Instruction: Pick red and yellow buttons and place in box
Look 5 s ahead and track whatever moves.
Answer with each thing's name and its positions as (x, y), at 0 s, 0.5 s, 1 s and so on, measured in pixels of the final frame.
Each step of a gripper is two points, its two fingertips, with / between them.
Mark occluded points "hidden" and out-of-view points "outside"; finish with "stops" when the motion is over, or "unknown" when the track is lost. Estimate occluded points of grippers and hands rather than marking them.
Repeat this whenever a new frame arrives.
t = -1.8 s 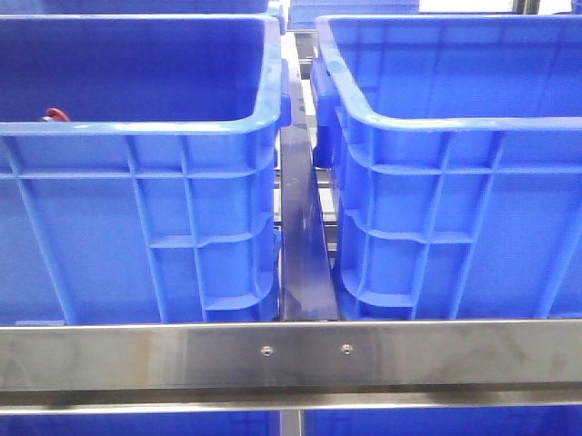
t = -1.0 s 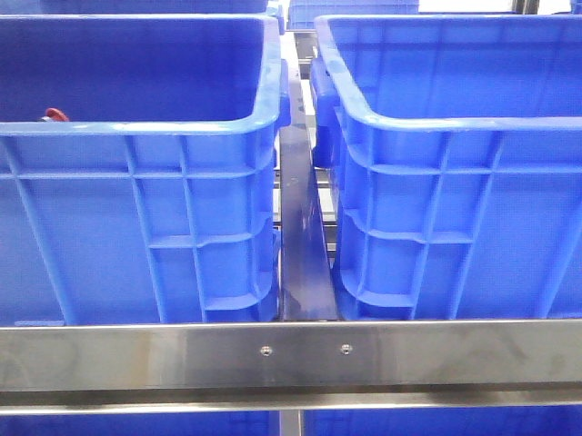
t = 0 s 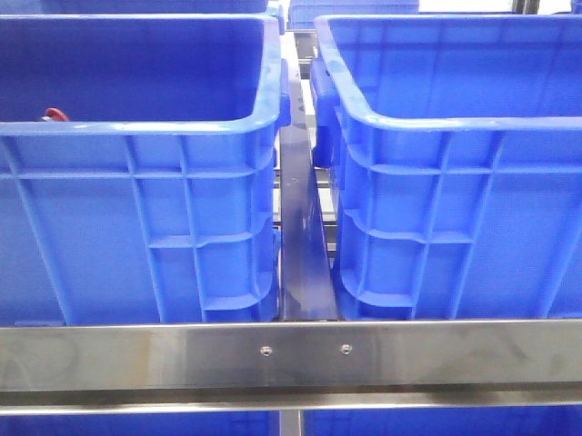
red push button with black body: (44, 129) (44, 129) (44, 129) (44, 129) (44, 129) (44, 129) (44, 129) (42, 119) (34, 63) hidden hidden
left gripper: outside outside (18, 88)/(2, 96) (25, 103)/(6, 113) (35, 127)/(11, 136) (40, 141)/(15, 150) (40, 142)/(15, 153) (37, 133)/(19, 151) (21, 64)/(25, 99) outside outside

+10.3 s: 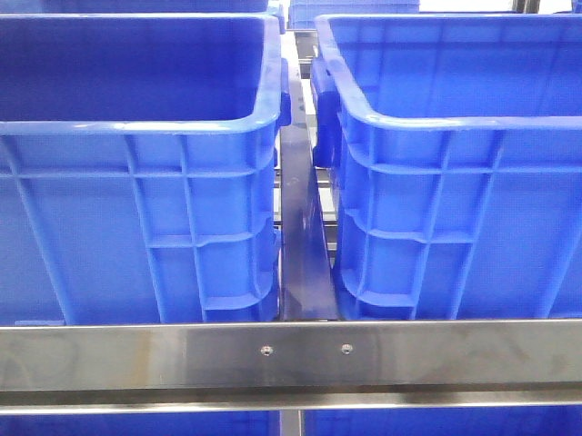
red push button with black body: hidden hidden hidden hidden (504, 113) (490, 119) hidden hidden (481, 133) hidden hidden
right gripper: outside outside outside outside (471, 106)/(498, 130) (458, 112)/(485, 136) (452, 131)/(478, 154) (446, 128)/(485, 161) (444, 111)/(489, 148) (451, 93)/(496, 129) (457, 57)/(504, 93)

